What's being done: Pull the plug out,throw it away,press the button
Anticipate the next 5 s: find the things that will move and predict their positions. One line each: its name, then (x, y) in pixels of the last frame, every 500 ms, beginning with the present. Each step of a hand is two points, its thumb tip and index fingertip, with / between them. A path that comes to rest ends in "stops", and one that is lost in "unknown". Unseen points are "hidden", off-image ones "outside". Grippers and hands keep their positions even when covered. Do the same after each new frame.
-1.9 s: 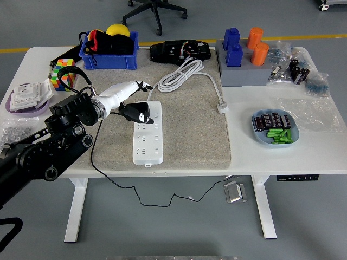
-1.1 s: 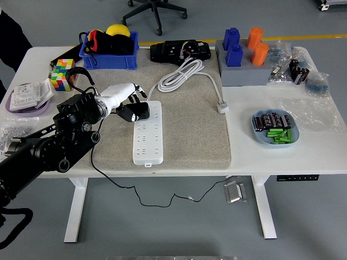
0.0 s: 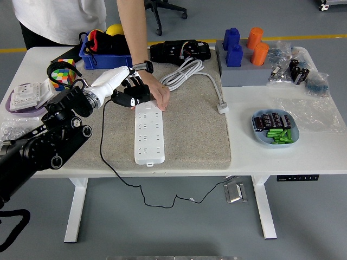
black power adapter plug: (138, 94) (111, 105) (109, 109) (107, 112) (107, 112) hidden hidden hidden hidden hidden (107, 112)
white and black robot hand: (138, 102)/(143, 85) (113, 110)/(116, 96) (119, 114)/(117, 85) (138, 108)/(132, 71) (147, 107)/(147, 85) (141, 110)/(147, 103) (139, 108)/(147, 103) (141, 108)/(148, 102) (142, 110)/(149, 105) (142, 111)/(150, 106) (144, 98)/(153, 90)
human hand with watch on the right: (133, 108)/(161, 110) (144, 99)/(167, 106) (146, 99)/(166, 106) (147, 99)/(164, 105) stops
human hand on the left: outside (10, 16)/(6, 21) (11, 13)/(8, 17) (12, 12)/(8, 17) (12, 15)/(8, 19) (11, 12)/(7, 17) (9, 11)/(6, 16) (10, 13)/(6, 18) (16, 13)/(12, 17) (22, 16)/(19, 20) (24, 22)/(21, 26)

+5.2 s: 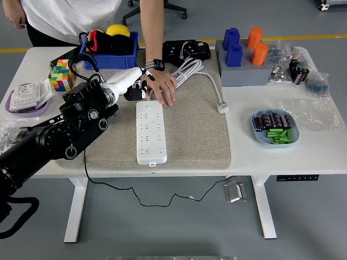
white and black robot hand: (145, 89)/(154, 80) (97, 73)/(95, 48) (68, 82)/(42, 62) (51, 82)/(23, 66) (48, 84)/(21, 67) (49, 85)/(23, 68) (52, 86)/(26, 69) (54, 85)/(30, 67) (57, 84)/(33, 66) (57, 86)/(34, 68) (58, 86)/(36, 69)
human hand with watch on the right: (147, 98)/(163, 103) (147, 98)/(163, 103) (115, 54)/(136, 54) outside outside outside outside outside outside outside outside
human hand on the left: (24, 23)/(22, 28) (22, 22)/(21, 25) (5, 18)/(2, 19) outside outside outside outside outside outside outside outside

